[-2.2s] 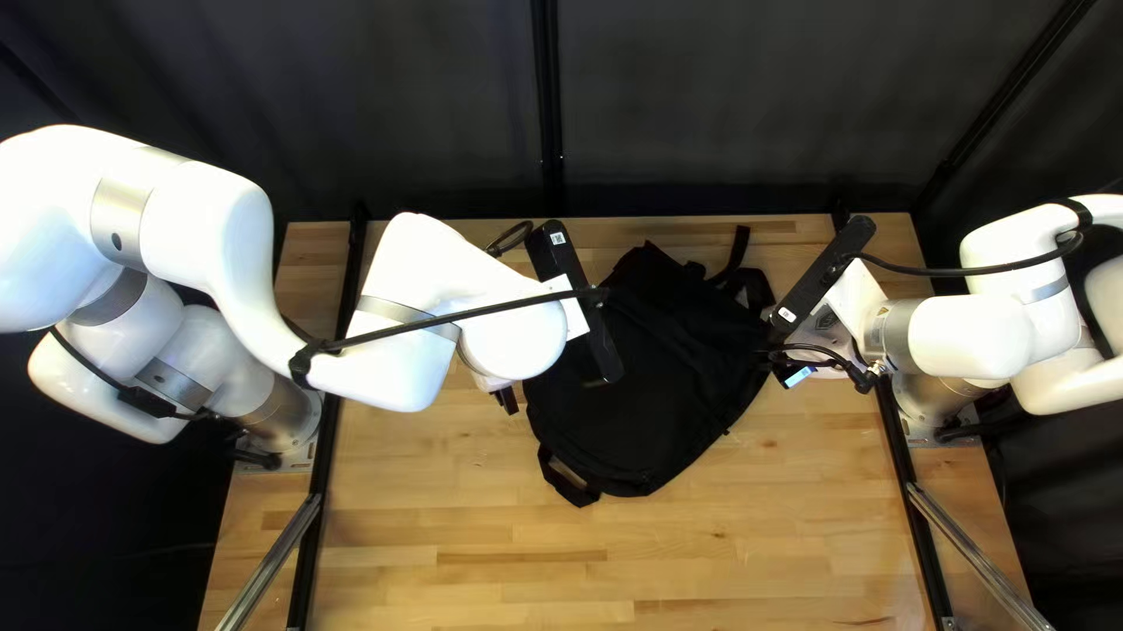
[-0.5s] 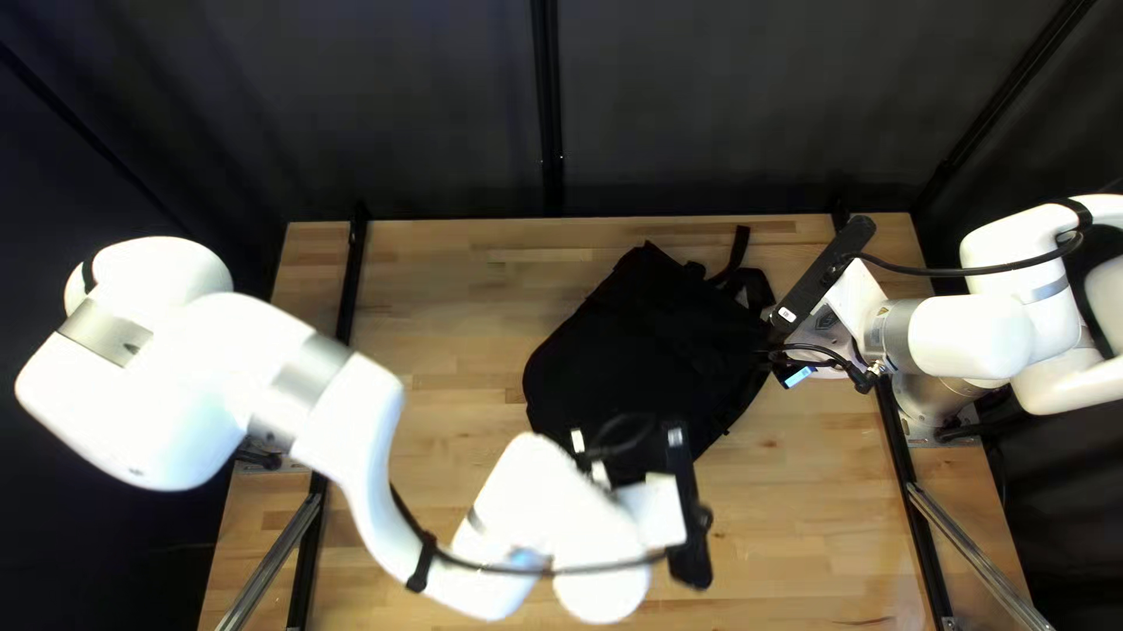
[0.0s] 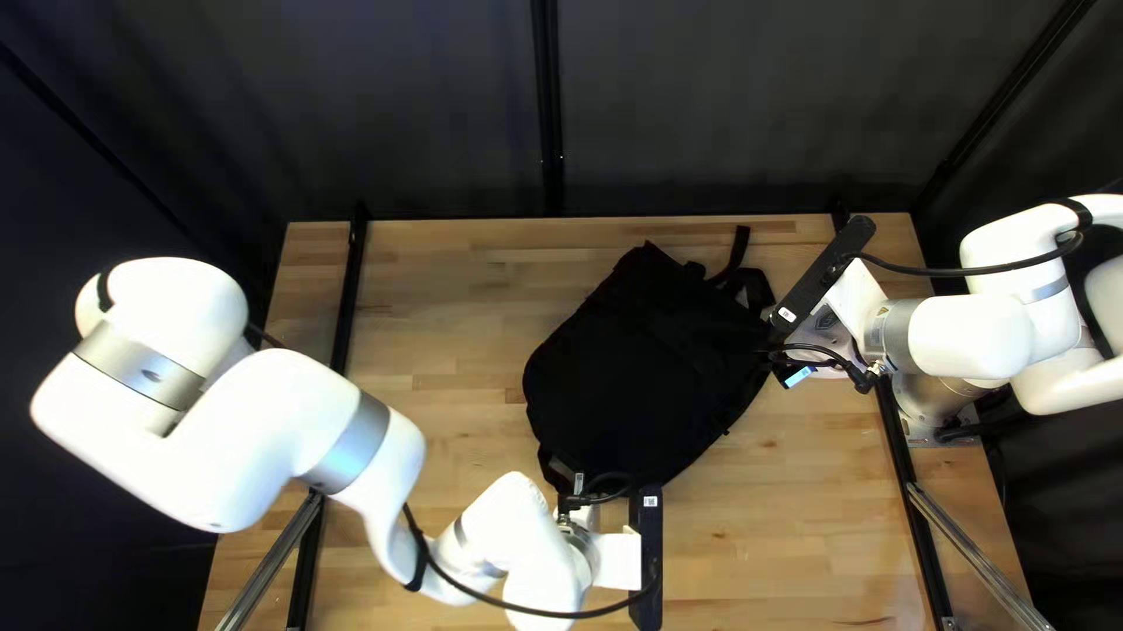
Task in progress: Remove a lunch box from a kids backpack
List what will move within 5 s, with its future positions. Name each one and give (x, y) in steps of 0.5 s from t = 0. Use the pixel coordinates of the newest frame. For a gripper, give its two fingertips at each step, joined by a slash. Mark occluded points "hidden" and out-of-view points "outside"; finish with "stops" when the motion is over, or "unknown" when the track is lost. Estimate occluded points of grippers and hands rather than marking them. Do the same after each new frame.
robot's left gripper: (589, 488)/(589, 550) (609, 476)/(609, 537) (627, 482)/(626, 543) (636, 482)/(634, 543) (639, 471)/(637, 532) (633, 473)/(633, 533) (633, 471)/(635, 531) (630, 465)/(643, 523) (631, 467)/(644, 507) (636, 480)/(636, 480) (631, 468)/(631, 468)

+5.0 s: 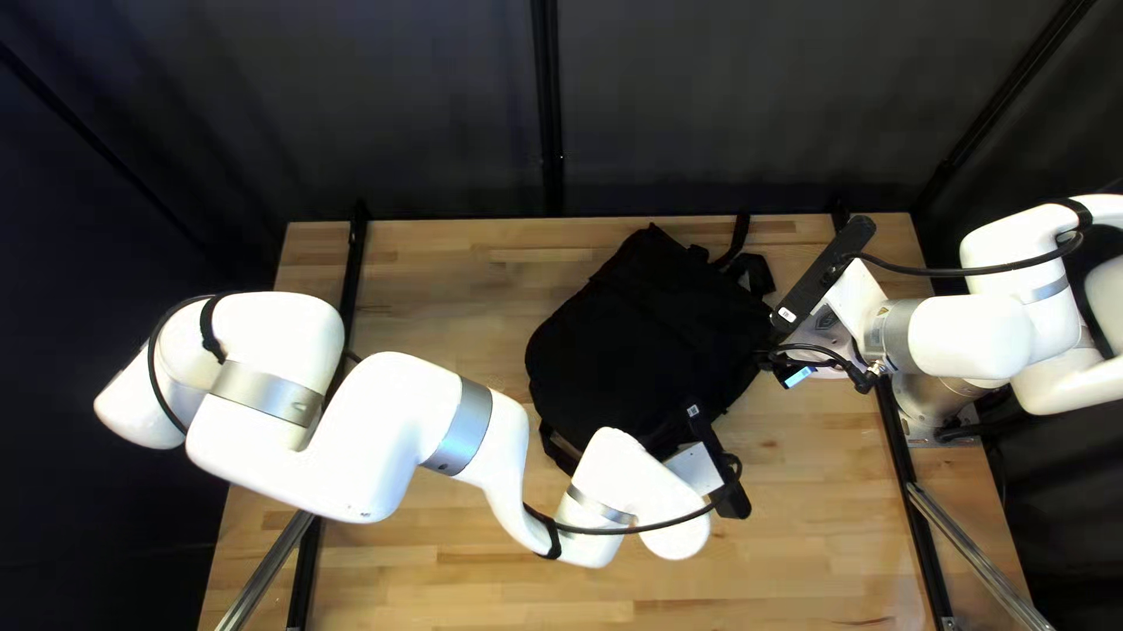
robot's left gripper: (630, 468)/(630, 468) (620, 474)/(620, 474) (616, 473)/(616, 473) (605, 471)/(605, 471) (597, 470)/(597, 470) (593, 464)/(593, 464) (590, 463)/(590, 463) (589, 465)/(589, 465) stops
robot's right gripper: (761, 354)/(798, 307) (761, 354)/(798, 307) (761, 354)/(798, 307) (761, 354)/(798, 308) (760, 395)/(771, 335) (745, 423)/(733, 362) (743, 425)/(728, 364) (731, 449)/(705, 397) (702, 446)/(673, 398) (684, 435)/(670, 405) (659, 422)/(659, 422)

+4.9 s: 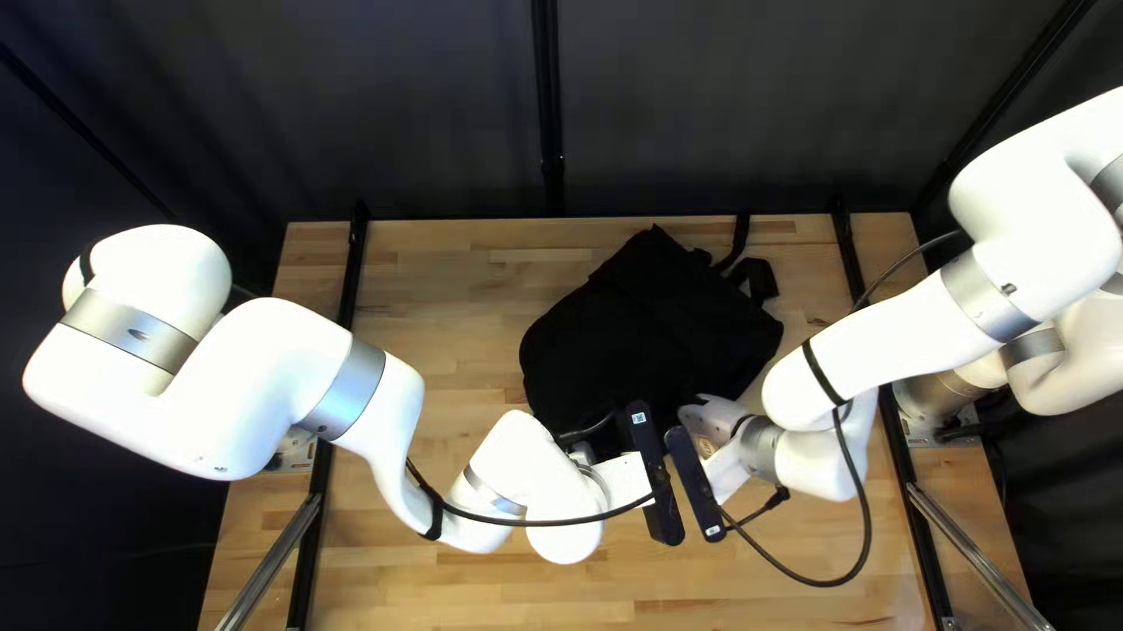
robot's left gripper: (587, 471)/(587, 471) (582, 469)/(582, 469) (575, 457)/(575, 457) (563, 438)/(563, 438) (544, 421)/(544, 421) (530, 402)/(530, 402) (513, 382)/(513, 382) (504, 360)/(504, 360) (502, 340)/(502, 340) (505, 319)/(505, 319) (510, 313)/(510, 313)
robot's right gripper: (661, 422)/(661, 422) (665, 424)/(665, 424) (667, 422)/(667, 422) (655, 421)/(655, 421) (655, 420)/(655, 420) (657, 420)/(657, 420) (658, 419)/(658, 419) (658, 416)/(658, 416) (659, 414)/(659, 414) (659, 412)/(659, 412) (682, 434)/(654, 385)

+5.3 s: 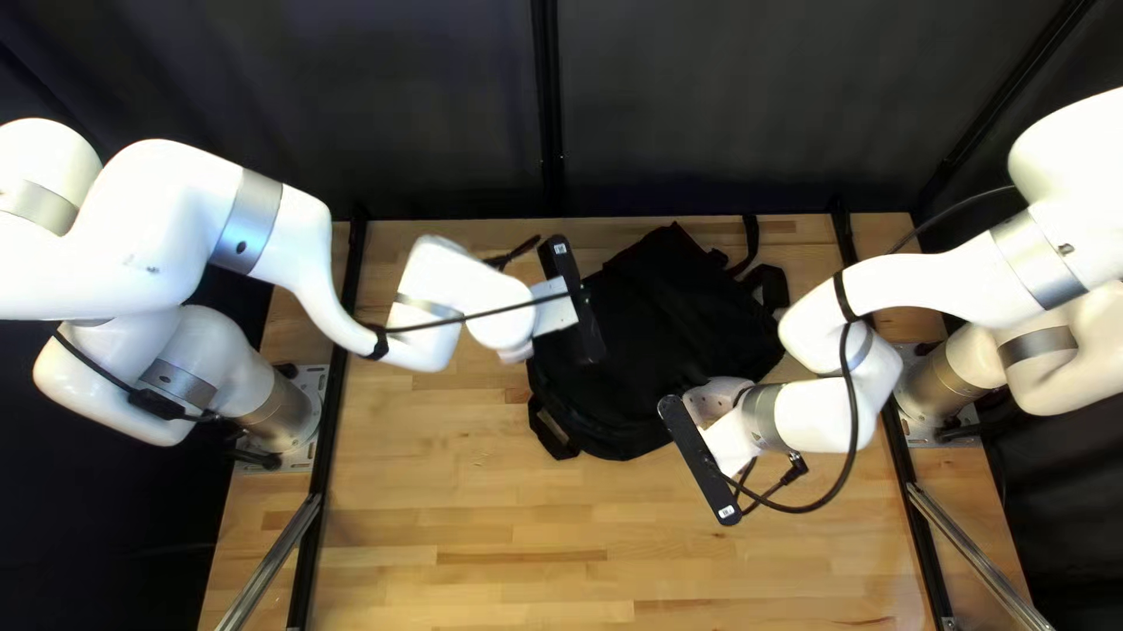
black backpack: (653, 344) (653, 350) (653, 384) (653, 385) (653, 386) (653, 386) (653, 386) (652, 387) stops
robot's left gripper: (510, 330)/(510, 330) (495, 381)/(495, 381) (510, 455)/(510, 455) (508, 424)/(508, 424) (502, 416)/(502, 416) (501, 422)/(501, 422) (501, 423)/(501, 423) (499, 422)/(499, 422) (508, 389)/(508, 389) (528, 355)/(528, 355) (544, 334)/(544, 334)
robot's right gripper: (692, 441)/(664, 390) (698, 437)/(669, 386) (705, 439)/(677, 388) (703, 477)/(672, 426) (671, 494)/(643, 441) (653, 497)/(633, 442) (628, 473)/(627, 470) (627, 478)/(627, 478) (634, 491)/(634, 491) (629, 496)/(629, 496) (626, 495)/(626, 495)

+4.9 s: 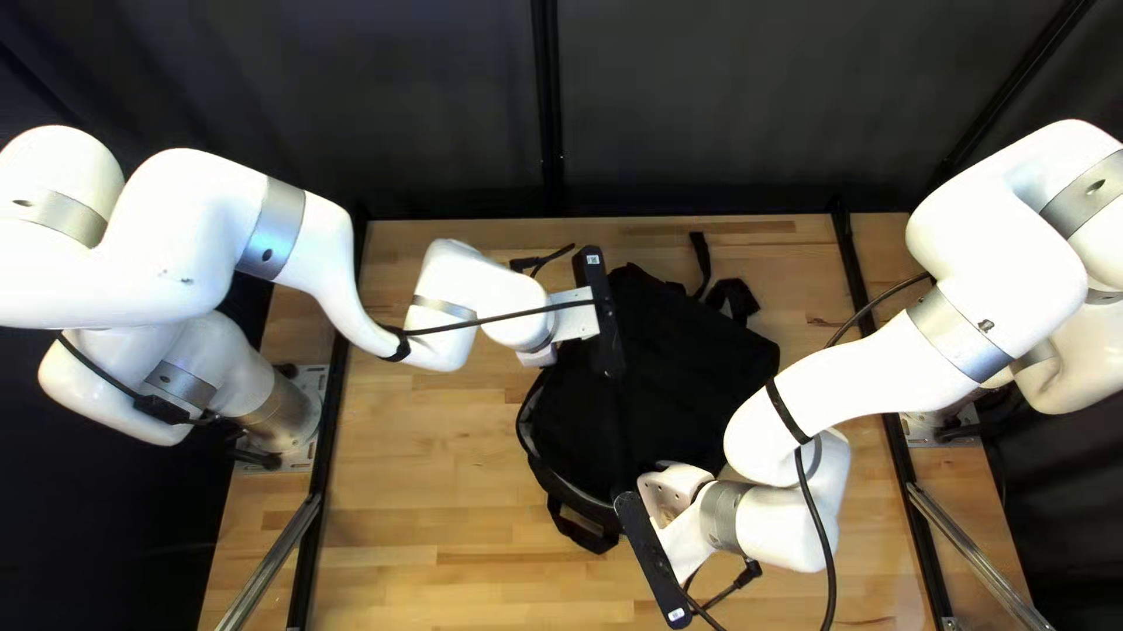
robot's left gripper: (542, 337)/(542, 337) (554, 321)/(554, 321) (557, 280)/(568, 337) (468, 333)/(484, 397) (418, 370)/(437, 435) stops
robot's right gripper: (626, 495)/(626, 495) (625, 488)/(625, 488) (627, 478)/(627, 478) (634, 505)/(619, 445) (621, 509)/(612, 450) (617, 466)/(617, 466) (628, 492)/(620, 428) (617, 452)/(617, 452) (643, 412)/(643, 412) (663, 333)/(663, 333) (681, 311)/(681, 311)

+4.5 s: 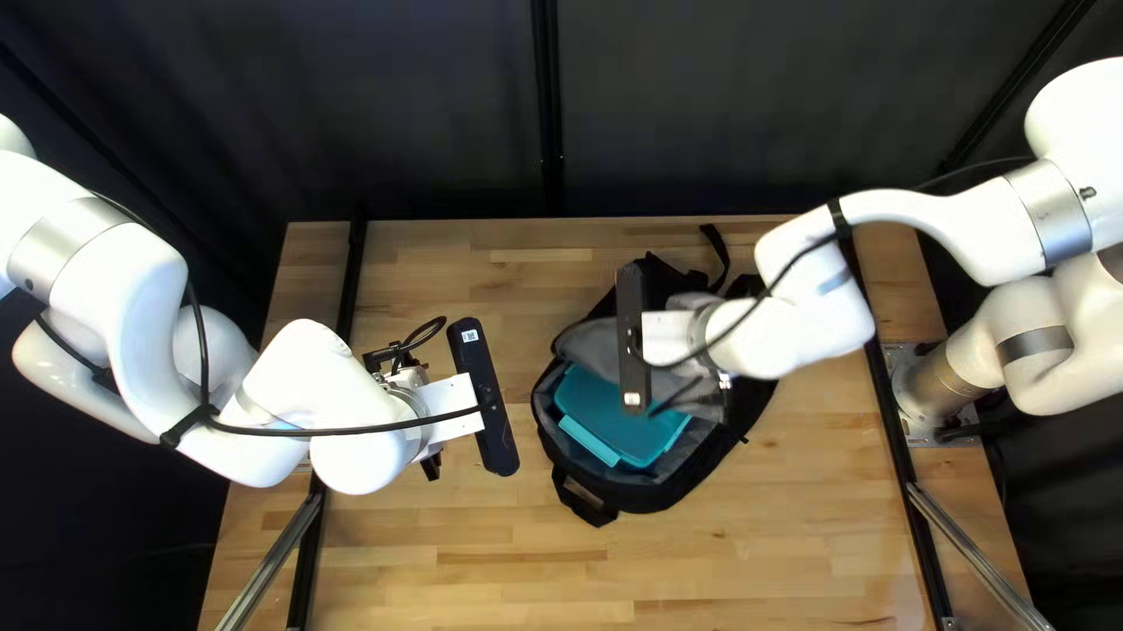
robot's left gripper: (418, 370)/(437, 435) (418, 370)/(437, 435) (418, 370)/(437, 435) (418, 370)/(437, 435) (418, 370)/(437, 435) (454, 406)/(470, 472) (525, 468)/(535, 535) (575, 475)/(579, 540) (581, 463)/(585, 524) (575, 474)/(580, 534) (564, 466)/(569, 529)
robot's right gripper: (663, 330)/(663, 330) (682, 310)/(682, 310) (689, 304)/(689, 304) stops

